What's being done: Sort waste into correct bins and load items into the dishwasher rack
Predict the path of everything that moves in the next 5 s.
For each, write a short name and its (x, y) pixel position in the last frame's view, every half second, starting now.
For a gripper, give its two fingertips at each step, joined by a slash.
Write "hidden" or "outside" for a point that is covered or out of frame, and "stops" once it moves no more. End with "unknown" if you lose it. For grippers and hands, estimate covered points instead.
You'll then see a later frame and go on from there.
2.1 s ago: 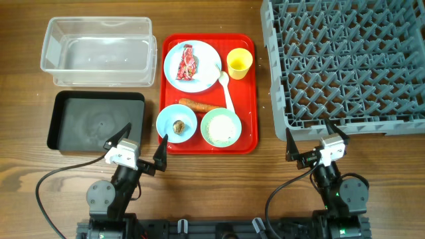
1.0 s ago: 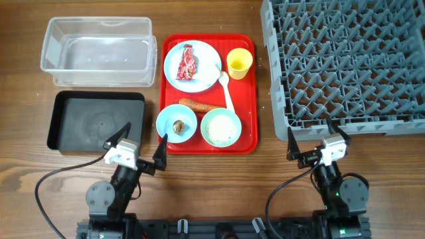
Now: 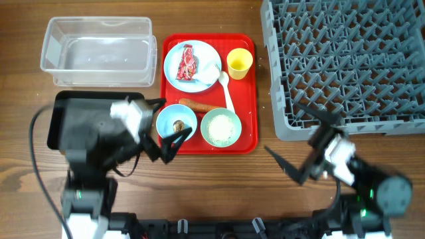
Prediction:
red wrapper: (187, 64) (187, 64) (187, 64) (188, 65) (191, 66) (193, 67) (191, 68) (190, 68) hidden (97, 56) (97, 56)
crumpled white napkin: (207, 74) (207, 74) (207, 74) (207, 74) (207, 74) (207, 74) (207, 74) hidden hidden (132, 66) hidden
robot's left gripper: (165, 101)/(189, 129) (146, 113)/(177, 115) (167, 106)/(194, 106) (177, 57)/(207, 58) (184, 68)/(204, 71) (193, 59)/(193, 59) (195, 65)/(220, 76) (190, 61)/(214, 73) (194, 70)/(194, 70) (97, 41)/(125, 36) (136, 38)/(170, 41)
robot's right gripper: (266, 145)/(295, 103) (239, 107)/(262, 90) (243, 98)/(272, 90) (249, 94)/(280, 91) (249, 94)/(280, 91) (249, 95)/(280, 92) (249, 96)/(281, 93) (249, 98)/(281, 95) (249, 98)/(280, 95) (249, 96)/(280, 93) (249, 94)/(280, 91)

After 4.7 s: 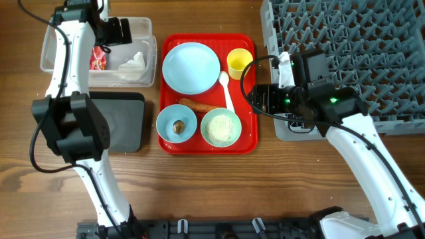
blue bowl: (177, 123) (177, 123) (177, 123) (177, 123) (171, 119) (159, 106) (116, 109) (112, 94) (117, 100) (116, 91) (120, 90)
brown food scrap: (179, 127) (179, 127) (179, 127) (179, 127) (171, 122) (154, 110) (111, 116) hidden (113, 114) hidden hidden
robot's left gripper: (98, 41)/(129, 37) (146, 60)/(181, 60) (181, 114)/(208, 113) (189, 111)/(212, 112) (193, 114)/(196, 114) (185, 98)/(185, 98) (110, 96)/(110, 96) (104, 84)/(104, 84) (108, 94)/(108, 94) (105, 85)/(105, 85) (101, 78)/(101, 78)

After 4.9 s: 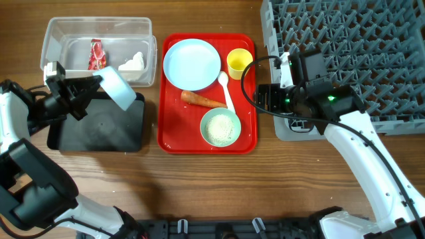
blue bowl: (116, 88) (143, 102) (170, 117) (179, 122) (179, 122) (176, 117) stops
green bowl: (220, 127) (220, 127) (220, 127) (220, 127) (220, 127) (216, 123) (185, 117) (142, 112) (110, 109) (107, 108) (103, 107)
white rice: (220, 129) (220, 129) (220, 129) (220, 129) (220, 129) hidden hidden hidden (107, 116) (103, 123) (100, 129)
robot's left gripper: (101, 78)/(101, 78) (107, 95)/(107, 95) (184, 104)/(184, 104) (179, 108)/(190, 109) (216, 116)/(234, 124) (226, 132)/(235, 139) (226, 132)/(226, 132) (183, 89)/(183, 89) (125, 98)/(125, 98) (98, 101)/(98, 101) (95, 96)/(95, 96)
robot's right gripper: (254, 96)/(286, 94) (254, 96)/(286, 94) (254, 97)/(286, 95) (255, 98)/(287, 96) (268, 86)/(299, 91) (291, 86)/(319, 97) (291, 86)/(319, 98) (290, 89)/(319, 99) (290, 90)/(319, 100) (288, 91)/(316, 101) (287, 92)/(316, 103)

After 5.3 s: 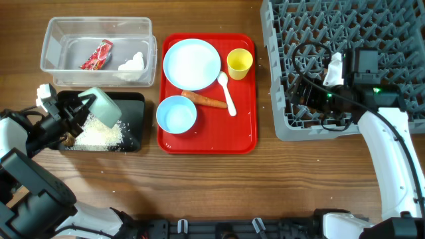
green bowl: (102, 106) (144, 101) (192, 96) (217, 102) (226, 115) (232, 126) stops
light blue plate: (192, 64) (192, 64) (192, 64) (192, 64) (192, 64) (192, 64) (192, 64) (192, 64) (193, 62) (195, 55) (196, 58)
robot's left gripper: (95, 96)/(95, 96) (90, 96)/(90, 96) (169, 75)/(169, 75) (244, 132)/(244, 132) (226, 88)/(250, 97) (201, 91)/(218, 80) (205, 101)/(221, 86) (206, 109)/(221, 90) (211, 106)/(217, 97) (213, 100)/(214, 98) (167, 79)/(169, 77)

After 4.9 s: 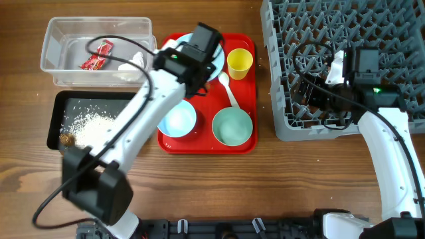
green bowl: (232, 126) (232, 126) (232, 126) (232, 126) (232, 126) (232, 126) (232, 126) (233, 125) (234, 123) (235, 120) (237, 119)
orange carrot: hidden (87, 104) (99, 106) (102, 110) stops
robot's left gripper: (195, 77)/(196, 76) (90, 109)/(91, 106) (108, 111)/(108, 108) (109, 119)/(112, 105) (121, 74)/(151, 57) (178, 85)/(212, 88) (179, 102)/(210, 111) (184, 95)/(216, 102) (171, 101)/(202, 100) (135, 85)/(164, 75) (132, 85)/(161, 75)
robot's right gripper: (292, 90)/(322, 100) (292, 89)/(322, 99) (292, 90)/(322, 100) (292, 90)/(322, 101) (292, 89)/(321, 99) (290, 96)/(320, 105) (263, 100)/(293, 103) (243, 97)/(272, 100) (238, 111)/(260, 114) (250, 124)/(251, 125) (253, 127)/(260, 128)

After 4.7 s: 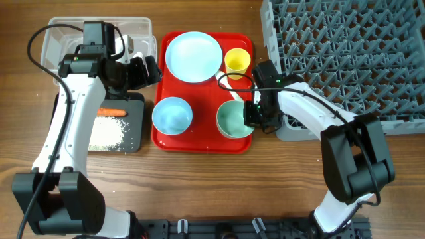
green bowl: (236, 119) (238, 118) (239, 117) (235, 114) (231, 111) (231, 111) (241, 94) (290, 26) (322, 10) (311, 20) (308, 33)
robot's right gripper: (250, 125)/(251, 125) (255, 127)/(259, 128) (257, 119)/(262, 119) (249, 116)/(260, 117) (249, 112)/(253, 112) (245, 110)/(254, 110) (251, 106)/(251, 106) (331, 2)/(332, 3) (349, 5)/(349, 5) (322, 22)/(328, 20) (294, 39)/(317, 33)

